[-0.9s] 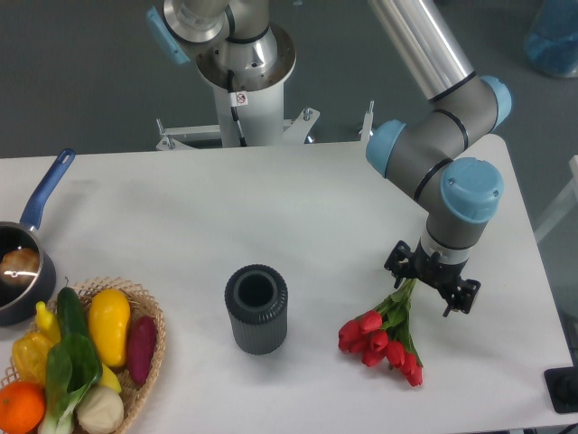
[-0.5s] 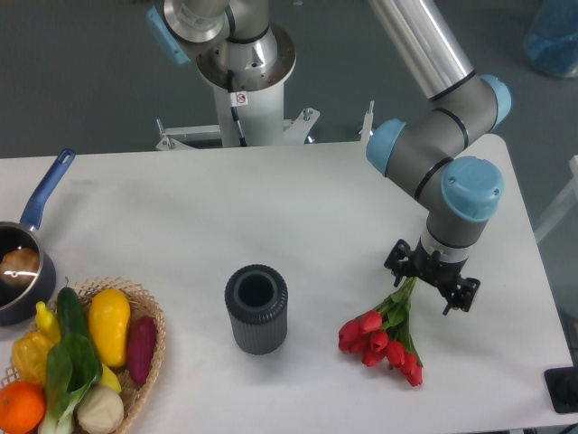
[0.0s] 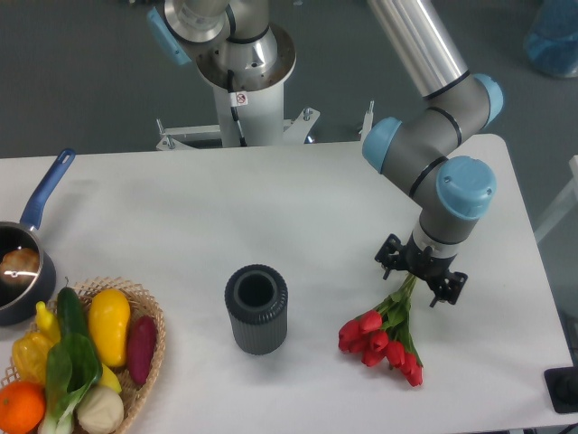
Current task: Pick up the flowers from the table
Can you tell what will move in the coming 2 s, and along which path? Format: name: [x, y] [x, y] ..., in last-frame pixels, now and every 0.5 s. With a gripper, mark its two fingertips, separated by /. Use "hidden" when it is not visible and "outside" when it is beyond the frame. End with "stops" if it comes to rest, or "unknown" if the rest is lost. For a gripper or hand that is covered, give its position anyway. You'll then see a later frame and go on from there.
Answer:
red tulip bouquet: [386, 333] [386, 333] [384, 333] [393, 336] [408, 341]
gripper: [434, 300]/[391, 275] [421, 302]/[380, 277] [410, 328]/[367, 304] [392, 320]/[392, 320] [412, 325]/[412, 325]

